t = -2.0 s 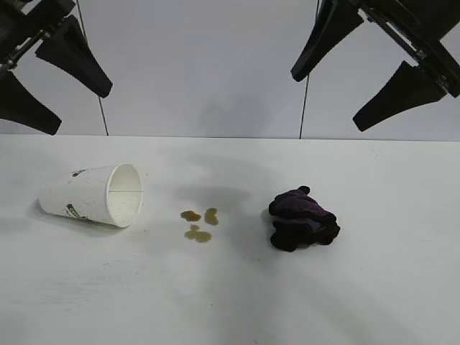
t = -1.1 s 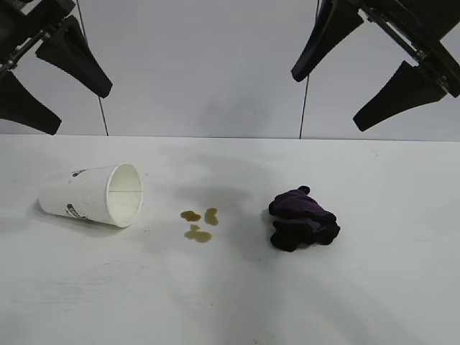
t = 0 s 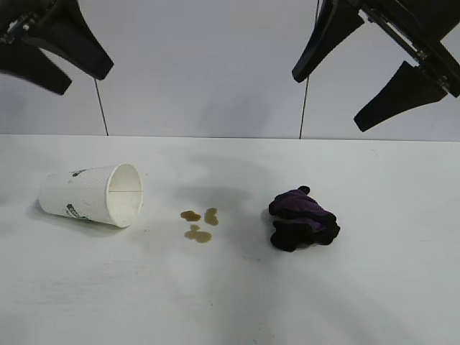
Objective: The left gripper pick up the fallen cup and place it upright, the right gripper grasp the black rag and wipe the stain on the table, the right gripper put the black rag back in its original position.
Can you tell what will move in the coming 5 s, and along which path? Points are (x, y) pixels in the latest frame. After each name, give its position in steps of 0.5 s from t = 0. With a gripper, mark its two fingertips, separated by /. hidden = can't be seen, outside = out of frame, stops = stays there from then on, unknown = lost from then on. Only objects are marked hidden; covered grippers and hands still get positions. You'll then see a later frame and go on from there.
white paper coffee cup: (92, 196) (92, 196) (92, 196) (92, 196) (92, 196) (92, 194) (98, 193) (160, 101) (78, 113) (53, 170) (55, 178)
robot's left gripper: (74, 93)/(98, 86) (107, 85)/(93, 119) (119, 147)/(95, 182) (118, 162)/(93, 196) (125, 185)/(101, 219) (132, 188)/(112, 219) (137, 180)/(128, 210) (144, 72)/(149, 96) (57, 90)/(63, 106) (36, 141)/(41, 162) (39, 147)/(41, 171)

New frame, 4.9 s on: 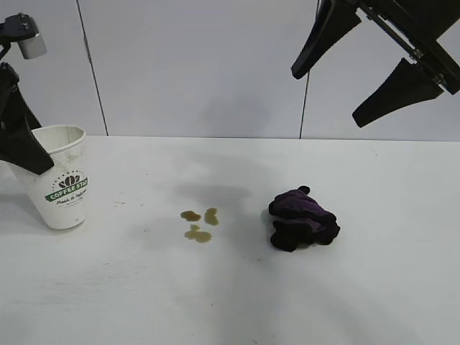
white paper coffee cup: (54, 176) (59, 182) (56, 186) stops
robot's left gripper: (38, 147)/(40, 171) (44, 146)/(48, 168) (27, 156)/(31, 182) outside outside outside stops
robot's right gripper: (310, 88)/(348, 116) (310, 88)/(348, 116) (310, 86)/(347, 114) (310, 86)/(347, 114) (310, 86)/(347, 114) (310, 87)/(347, 114) (311, 89)/(347, 115) (311, 90)/(348, 116) (314, 93)/(351, 118) (343, 144)/(380, 153) (298, 194)/(332, 196)

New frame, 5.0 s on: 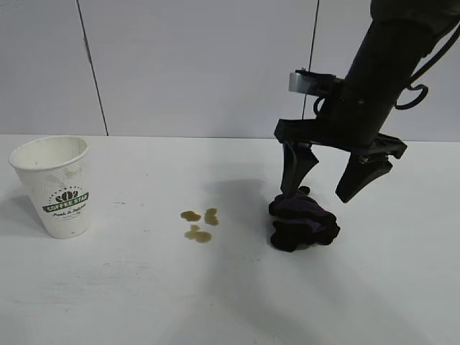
black and purple rag: (303, 219) (304, 219) (309, 218) (311, 219) (261, 171) (168, 183) (172, 235) (246, 213) (201, 218) (164, 224) (229, 206)
robot's right gripper: (299, 198)/(332, 200) (299, 222)/(331, 223) (305, 221)/(324, 222) (313, 226)/(319, 226) (263, 170)/(269, 170) (173, 174)/(179, 174) (177, 232)/(183, 231) (250, 214)/(256, 212) (216, 227)/(223, 226) (166, 222)/(173, 221) (230, 202)/(236, 201)

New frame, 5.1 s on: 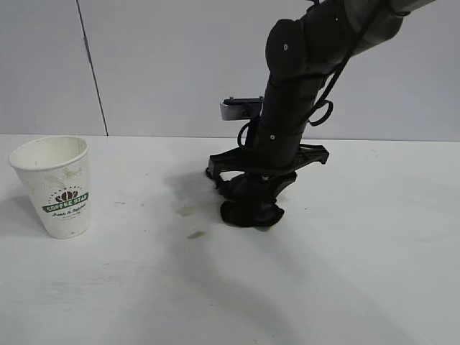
black and purple rag: (249, 201) (182, 224) (196, 222) (179, 207) (176, 198) (270, 188) (238, 211) (250, 210) stops
robot's right gripper: (252, 204)/(258, 203) (178, 222)/(184, 221) (210, 219)/(216, 216) (177, 211)/(183, 211) (174, 200)/(180, 199) (286, 187)/(292, 184) (244, 207)/(249, 207) (248, 207)/(269, 205) (291, 133)/(323, 127) outside outside

